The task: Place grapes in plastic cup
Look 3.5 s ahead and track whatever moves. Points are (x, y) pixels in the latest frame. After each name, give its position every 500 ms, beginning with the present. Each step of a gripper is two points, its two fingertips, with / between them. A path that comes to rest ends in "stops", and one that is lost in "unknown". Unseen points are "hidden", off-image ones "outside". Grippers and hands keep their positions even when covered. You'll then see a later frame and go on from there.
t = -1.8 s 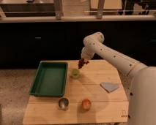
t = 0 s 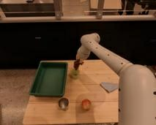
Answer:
bunch of dark red grapes: (78, 64) (77, 64) (77, 65) (76, 67) (76, 69) (76, 70) (75, 70) (74, 70)
robot's right gripper: (78, 61)/(78, 60) (78, 61)/(77, 60) (78, 63)/(77, 62) (76, 64)/(75, 64) (76, 66)/(75, 66) (76, 68)/(75, 67) (78, 70)/(69, 66) (80, 70)/(66, 64)

